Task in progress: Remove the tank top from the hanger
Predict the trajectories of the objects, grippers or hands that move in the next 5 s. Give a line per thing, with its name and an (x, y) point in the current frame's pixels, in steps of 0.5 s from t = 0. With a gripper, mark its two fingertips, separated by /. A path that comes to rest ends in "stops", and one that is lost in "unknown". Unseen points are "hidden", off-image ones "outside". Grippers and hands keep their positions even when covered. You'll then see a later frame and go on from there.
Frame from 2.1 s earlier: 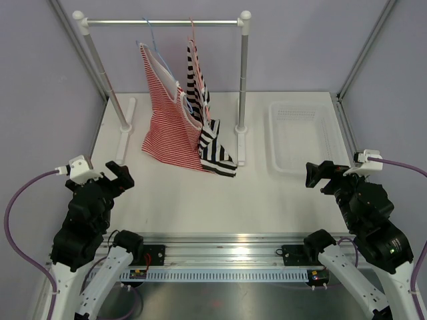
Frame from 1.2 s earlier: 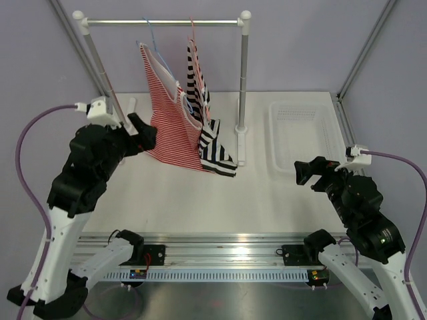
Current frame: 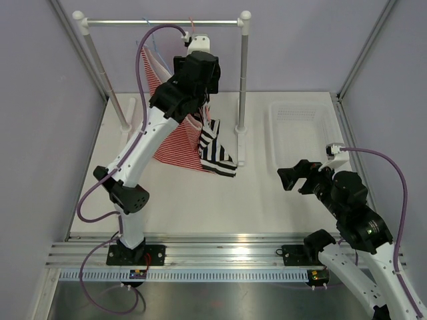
black-and-white striped tank top: (209, 127) (209, 127) (210, 126) (211, 126) (210, 120) (211, 126) (209, 137) (205, 155) (204, 166) stops
pink wire hanger: (199, 77) (199, 77) (200, 77) (201, 76) (197, 67) (201, 86) (198, 111) (196, 141) (196, 158) stops
red-and-white striped tank top: (172, 123) (172, 123) (172, 123) (172, 123) (172, 123) (172, 123) (171, 126) (172, 131) stops
robot's left gripper: (186, 79)/(207, 79) (190, 76)/(204, 75) (198, 78)/(199, 78) (200, 77)/(200, 77) (196, 71)/(196, 71) (199, 89)/(199, 89) (196, 102)/(196, 102) (180, 153)/(180, 153) (186, 172)/(186, 172) stops
robot's right gripper: (279, 169)/(301, 169) (278, 171)/(299, 170) (277, 171)/(298, 169) (278, 171)/(299, 170) (278, 172)/(299, 170) (278, 171)/(299, 169) (273, 172)/(293, 169) (245, 150)/(258, 147) (229, 134)/(237, 132) (231, 135)/(236, 134) (239, 133)/(239, 133)

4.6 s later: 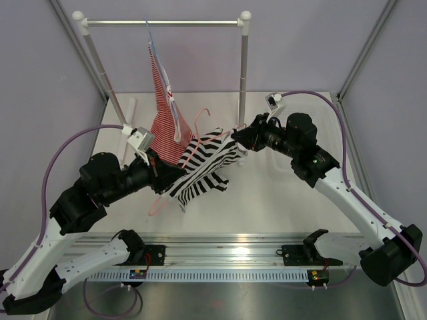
black-and-white striped tank top: (205, 165) (207, 164) (210, 162) (209, 163) (208, 168) (217, 180) (220, 180) stops
pink wire hanger: (197, 158) (194, 157) (193, 156) (189, 151) (193, 132) (208, 96) (187, 110) (185, 108) (201, 93) (194, 69) (194, 72)
robot's left gripper: (186, 170)/(186, 170) (184, 169)/(184, 169) (181, 172)/(181, 172) (175, 170)/(175, 170) (180, 155)/(180, 155) (200, 123)/(200, 123) (174, 125)/(174, 126) (173, 127)/(173, 127) (200, 100)/(200, 100) (192, 76)/(192, 76) (195, 78)/(195, 78)
robot's right gripper: (232, 135)/(235, 134) (243, 131)/(243, 131) (249, 125)/(249, 125) (247, 129)/(247, 129) (237, 141)/(237, 141) (250, 153)/(250, 153) (246, 162)/(246, 162) (235, 170)/(254, 168) (241, 164)/(262, 162) stops

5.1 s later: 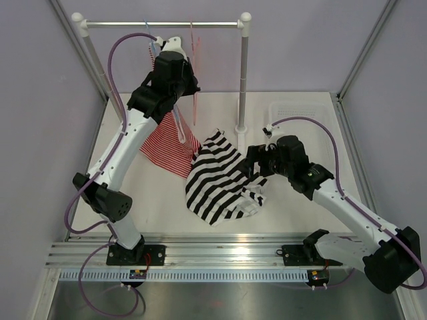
black-and-white striped tank top: (222, 181) (222, 181) (222, 181) (225, 182) (244, 173) (275, 146) (311, 120) (307, 132) (299, 140) stops
robot's left gripper: (196, 81)/(196, 81) (178, 95)/(203, 91) (145, 125)/(169, 123) (115, 163)/(141, 160) (115, 173)/(141, 168) (116, 173)/(141, 168) (114, 173)/(140, 168) (114, 173)/(140, 168) (107, 176)/(132, 168) (99, 174)/(125, 164) (114, 171)/(140, 165)
robot's right gripper: (240, 167)/(259, 163) (225, 179)/(243, 174) (211, 187)/(230, 178) (223, 189)/(224, 188) (241, 165)/(241, 165) (289, 119)/(289, 119) (322, 99)/(322, 99) (311, 113)/(311, 113) (295, 124)/(317, 128) (303, 127)/(331, 131) (306, 161)/(334, 162)

